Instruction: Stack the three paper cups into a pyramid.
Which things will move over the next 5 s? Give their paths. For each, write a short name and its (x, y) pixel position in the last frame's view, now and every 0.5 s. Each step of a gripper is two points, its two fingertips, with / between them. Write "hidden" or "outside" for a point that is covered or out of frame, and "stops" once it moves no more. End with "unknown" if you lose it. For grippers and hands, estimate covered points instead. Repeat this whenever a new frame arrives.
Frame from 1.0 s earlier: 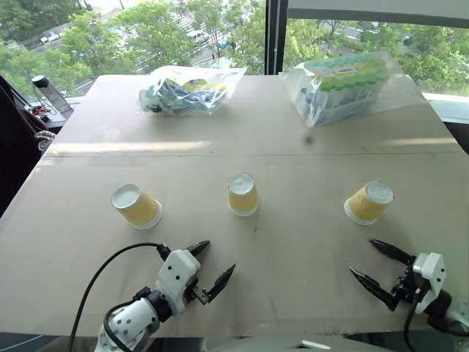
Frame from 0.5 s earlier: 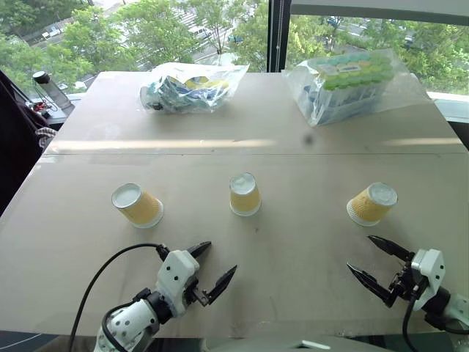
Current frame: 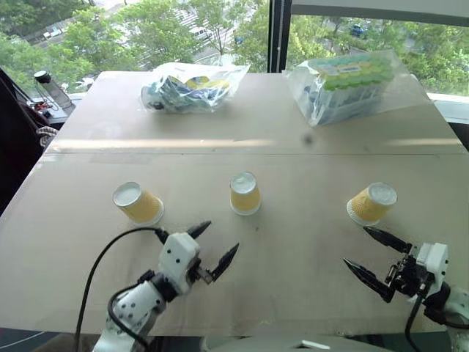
yellow paper cup: (244, 195) (244, 195) (247, 191) (256, 181) (262, 172) (262, 172) (262, 172) (262, 172) (260, 172) stops
yellow paper cup: (370, 204) (370, 204) (370, 204) (370, 204) (370, 204) (370, 204) (368, 203) (341, 194) (300, 181) (289, 176) (287, 173)
left gripper: (212, 221)/(239, 243) (231, 182)/(258, 202) (239, 172)/(268, 187) (246, 158)/(273, 172) (243, 134)/(273, 150) (268, 169)/(285, 204) (274, 173)/(288, 213) (254, 182)/(274, 215) (221, 189)/(251, 209) (219, 187)/(250, 207) (213, 186)/(246, 205)
right gripper: (343, 258)/(363, 227) (327, 246)/(345, 206) (328, 235)/(349, 197) (332, 220)/(358, 186) (347, 197)/(383, 169) (364, 191)/(401, 178) (356, 193)/(387, 184) (332, 184)/(357, 176) (288, 172)/(312, 161) (277, 168)/(300, 156) (276, 166)/(299, 152)

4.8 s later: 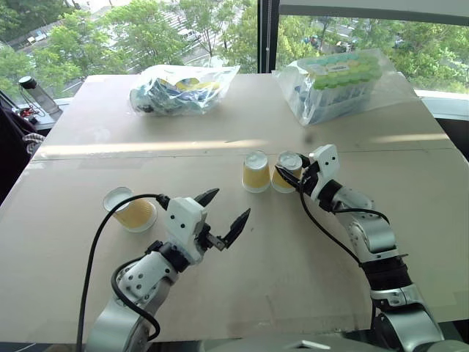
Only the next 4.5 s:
yellow paper cup: (130, 210) (130, 210) (135, 206) (137, 205) (135, 202) (165, 182) (234, 154) (278, 139) (280, 143) (277, 144)
left gripper: (219, 188)/(251, 208) (204, 183)/(239, 199) (133, 204)/(178, 203) (108, 206)/(153, 198) (112, 198)/(145, 189) (146, 174)/(173, 171) (222, 136)/(244, 149) (271, 114)/(289, 136) (276, 116)/(292, 142) (255, 111)/(273, 141)
right gripper: (275, 166)/(297, 154) (278, 166)/(302, 150) (296, 220)/(308, 184) (303, 238)/(311, 194) (303, 236)/(313, 192) (314, 227)/(330, 185) (340, 201)/(368, 166) (358, 181)/(395, 150) (358, 185)/(394, 153) (346, 200)/(375, 169)

